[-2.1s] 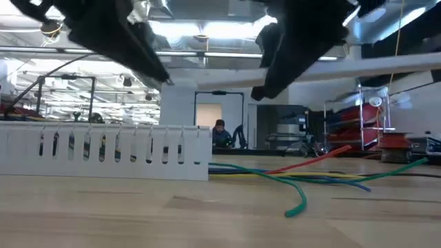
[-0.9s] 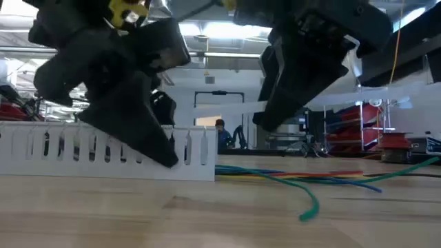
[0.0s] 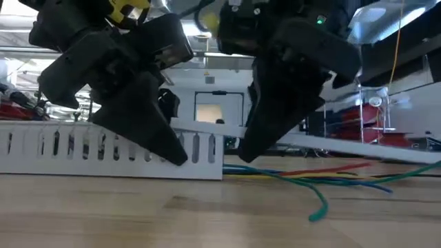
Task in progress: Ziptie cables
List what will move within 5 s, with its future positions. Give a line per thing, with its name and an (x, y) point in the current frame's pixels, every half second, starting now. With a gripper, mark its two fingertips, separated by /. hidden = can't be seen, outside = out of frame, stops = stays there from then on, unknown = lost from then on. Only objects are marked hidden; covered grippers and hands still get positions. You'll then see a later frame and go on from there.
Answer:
long white duct cover: (305, 141) (300, 141) (300, 141) (293, 135) (287, 130) (288, 130) (291, 132) (291, 131) (290, 130) (284, 127) (283, 131)
bundle of coloured cables: (230, 168) (234, 169) (236, 169) (229, 169) (222, 168) (221, 168) (222, 167) (223, 167) (224, 167) (229, 168) (233, 168)
left gripper: (183, 164)/(176, 142) (185, 178)/(183, 152) (201, 118)/(197, 114) (188, 122)/(189, 119) (175, 125)/(181, 123) (142, 126)/(157, 127) (104, 126)/(129, 131) (110, 134)/(131, 134) (116, 141)/(135, 137) (128, 145)/(140, 138) (130, 147)/(141, 142)
right gripper: (245, 162)/(243, 148) (234, 161)/(233, 148) (238, 161)/(234, 149) (225, 158)/(224, 146) (213, 156)/(215, 144) (213, 155)/(215, 143) (216, 156)/(218, 143) (216, 156)/(218, 143) (216, 156)/(218, 143) (197, 150)/(204, 139) (194, 152)/(201, 140)

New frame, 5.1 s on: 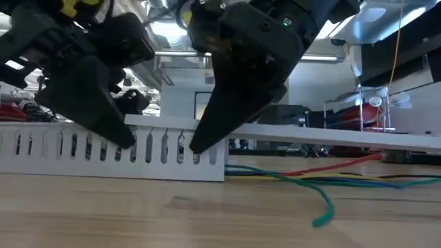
long white duct cover: (283, 132) (279, 132) (276, 131) (273, 131) (274, 131) (277, 131) (281, 132) (285, 133) (289, 133) (283, 133) (277, 133)
bundle of coloured cables: (234, 168) (229, 168) (225, 168) (220, 167) (220, 167) (222, 167) (228, 167) (234, 167) (238, 167) (230, 166) (224, 167)
left gripper: (130, 147)/(141, 143) (131, 140)/(143, 138) (132, 133)/(144, 132) (133, 126)/(146, 126) (87, 141)/(108, 136) (54, 153)/(80, 144) (74, 159)/(95, 147) (94, 165)/(111, 150) (114, 165)/(126, 149) (126, 155)/(137, 143) (114, 144)/(132, 138)
right gripper: (194, 153)/(201, 141) (189, 153)/(197, 141) (183, 154)/(192, 141) (178, 154)/(187, 141) (179, 154)/(189, 141) (182, 154)/(191, 141) (189, 155)/(197, 142) (197, 156)/(204, 143) (202, 156)/(208, 143) (190, 155)/(198, 142) (181, 155)/(190, 141)

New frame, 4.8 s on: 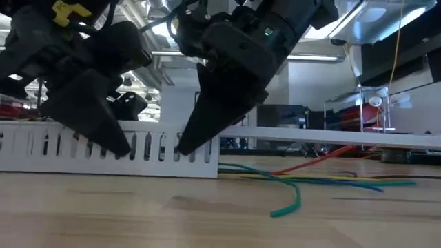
long white duct cover: (278, 134) (277, 133) (278, 133) (278, 133) (277, 132) (275, 131) (266, 130) (264, 130) (267, 131) stops
bundle of coloured cables: (224, 167) (223, 167) (225, 167) (229, 167) (233, 167) (230, 167) (226, 167) stops
left gripper: (125, 155)/(138, 143) (96, 126)/(122, 130) (77, 135)/(107, 134) (75, 149)/(102, 141) (80, 150)/(106, 143) (94, 150)/(113, 142) (96, 154)/(115, 145) (80, 150)/(105, 144) (60, 139)/(90, 136) (41, 135)/(68, 132) (22, 136)/(41, 130)
right gripper: (181, 154)/(190, 141) (180, 155)/(189, 142) (183, 155)/(192, 142) (183, 155)/(192, 142) (180, 154)/(189, 141) (173, 153)/(183, 140) (159, 151)/(170, 139) (154, 151)/(166, 139) (157, 152)/(168, 140) stops

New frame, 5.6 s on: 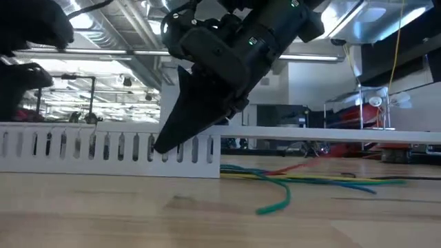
left gripper: (0, 138)/(8, 128) (0, 131)/(0, 121) (72, 63)/(96, 76) (58, 128)/(84, 136) (47, 123)/(81, 131) (47, 123)/(84, 129) (90, 121)/(104, 123) (103, 120)/(110, 122) (105, 118)/(113, 119) (111, 109)/(117, 107) (114, 98)/(123, 98)

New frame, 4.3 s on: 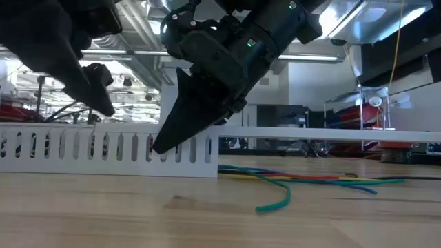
left gripper: (108, 115)/(114, 114) (114, 99)/(123, 97) (114, 97)/(124, 100) (112, 88)/(125, 103) (112, 63)/(121, 103) (109, 48)/(123, 107) (69, 93)/(102, 124) (102, 89)/(119, 121) (90, 103)/(107, 125) (46, 131)/(77, 133) (52, 138)/(83, 134)

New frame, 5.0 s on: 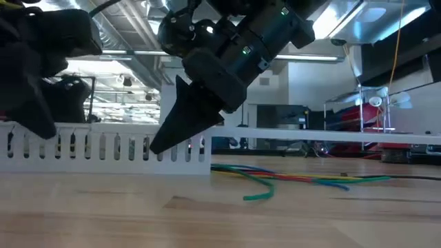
white slotted cable duct: (105, 149) (106, 149) (117, 149) (118, 149) (118, 149) (117, 149) (117, 149) (118, 149) (125, 149) (134, 149) (141, 149)
bundle of coloured cables: (214, 166) (214, 166) (236, 167) (237, 167) (238, 167) (234, 167) (233, 167) (237, 167) (248, 167) (262, 168) (272, 168)
left gripper: (52, 138)/(83, 134) (69, 149)/(88, 140) (89, 154)/(103, 141) (66, 139)/(90, 134) (43, 125)/(77, 126) (42, 127)/(76, 130) (46, 144)/(75, 136) (37, 153)/(59, 143) (56, 148)/(75, 141) (83, 140)/(101, 136) (104, 134)/(121, 132)
right gripper: (154, 153)/(166, 141) (157, 153)/(169, 141) (141, 151)/(154, 138) (143, 151)/(155, 139) (144, 151)/(156, 139) (145, 152)/(158, 139) (145, 152)/(158, 139) (143, 152)/(156, 139) (140, 151)/(153, 139) (137, 151)/(151, 139) (135, 151)/(149, 138)

